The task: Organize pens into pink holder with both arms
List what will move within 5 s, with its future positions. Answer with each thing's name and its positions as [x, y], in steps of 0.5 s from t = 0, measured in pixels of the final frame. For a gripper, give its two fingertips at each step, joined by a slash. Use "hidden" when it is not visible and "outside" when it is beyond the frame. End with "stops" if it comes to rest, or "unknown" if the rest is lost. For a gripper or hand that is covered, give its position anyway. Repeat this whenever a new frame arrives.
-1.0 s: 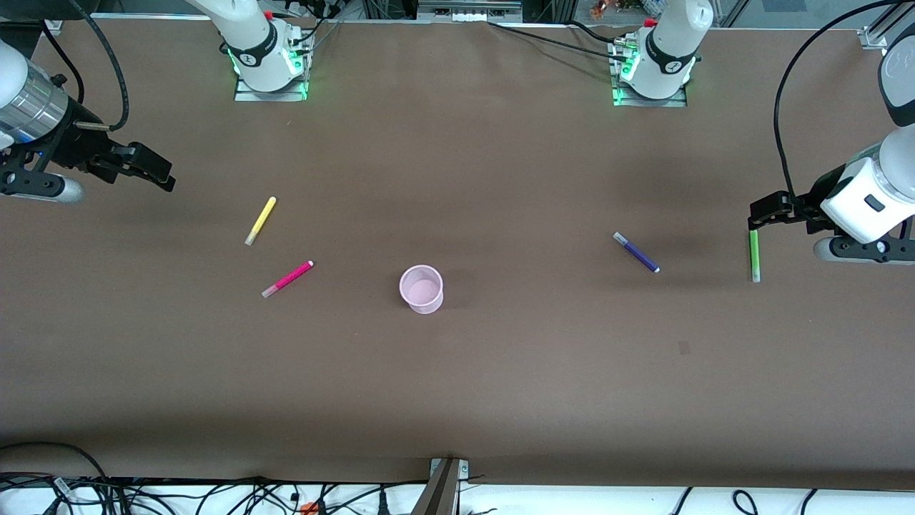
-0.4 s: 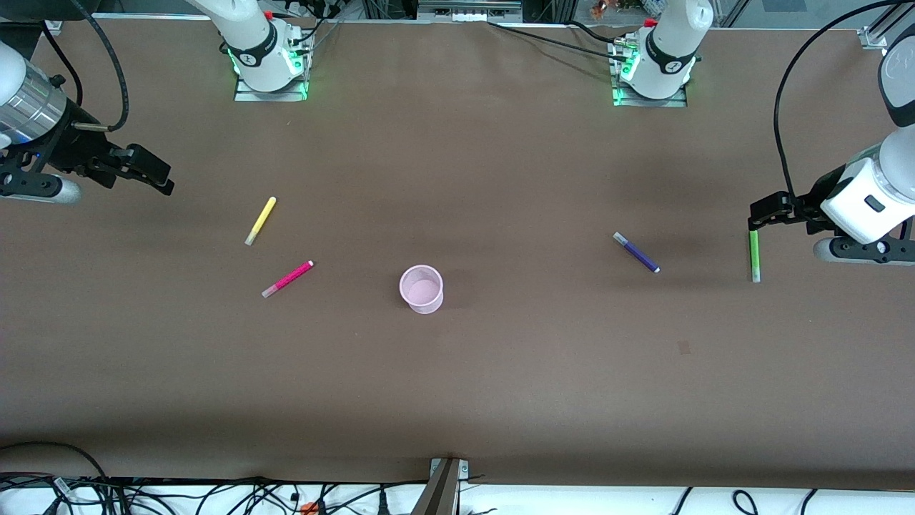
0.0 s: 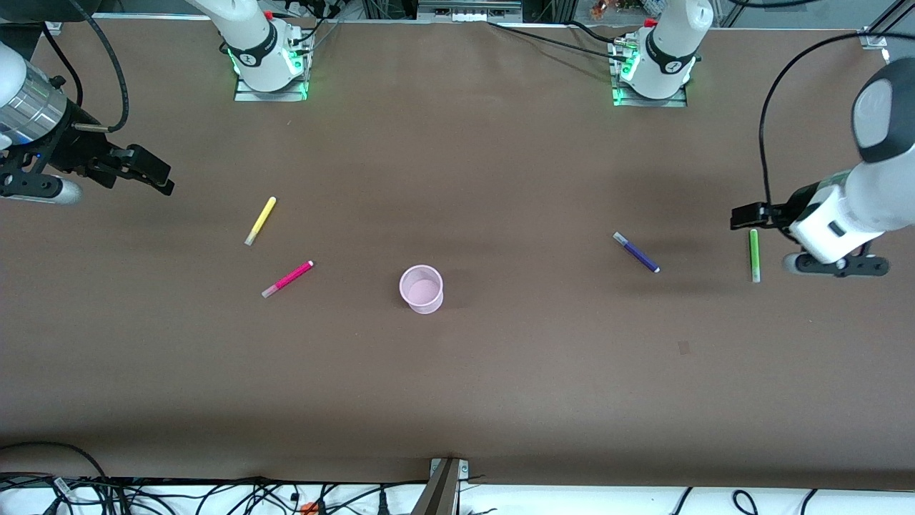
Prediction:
purple pen: [636, 252] [636, 252] [636, 252] [636, 252] [636, 252] [638, 255] [641, 267] [565, 258] [491, 269] [454, 272] [440, 277]
robot's left gripper: [733, 224]/[783, 226] [694, 244]/[736, 235] [654, 260]/[684, 240] [635, 265]/[659, 242] [628, 263]/[645, 247] [636, 260]/[640, 256] [645, 274]/[649, 268] [564, 264]/[567, 257] [487, 276]/[490, 269] [456, 277]/[461, 271] [443, 285]/[449, 280]
robot's right gripper: [115, 184]/[168, 190] [119, 184]/[171, 190] [124, 190]/[179, 185] [119, 192]/[175, 184] [122, 196]/[178, 188] [163, 234]/[212, 228] [178, 248]/[218, 251] [258, 272]/[289, 290] [275, 271]/[299, 288] [284, 260]/[304, 276] [293, 262]/[305, 272]

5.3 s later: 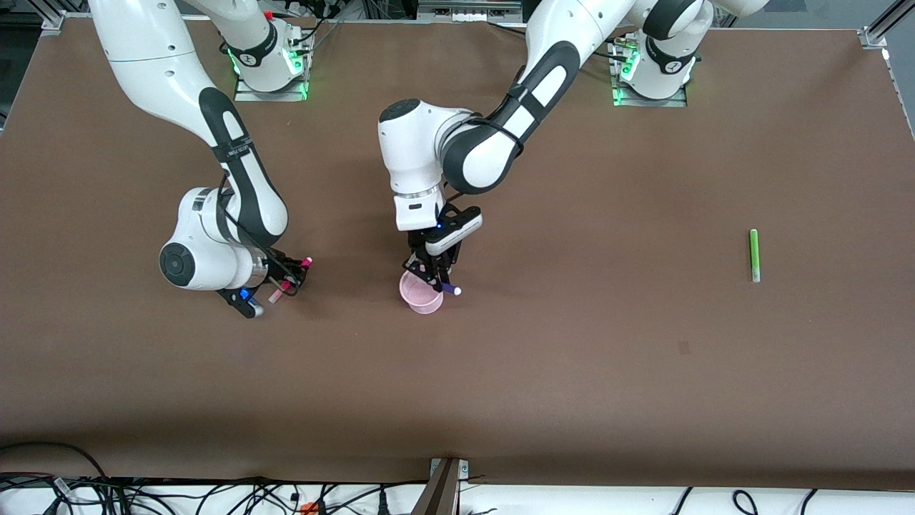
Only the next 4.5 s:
pink pen: [290, 280] [292, 275] [298, 268] [316, 264] [338, 265] [371, 270] [405, 275] [430, 279] stops
robot's left gripper: [437, 290]/[443, 285] [432, 294]/[438, 290] [427, 297]/[437, 291] [415, 303]/[449, 282] [487, 293]/[527, 265] [652, 245]/[705, 229] [734, 229]/[788, 228] [730, 221]/[782, 226] stops
robot's right gripper: [299, 265]/[304, 269] [303, 261]/[308, 265] [302, 250]/[306, 255] [322, 243]/[325, 248] [350, 251]/[352, 258] [420, 276]/[420, 284] [441, 275]/[441, 282] [438, 269]/[438, 280] [409, 261]/[416, 296] [319, 256]/[345, 278]

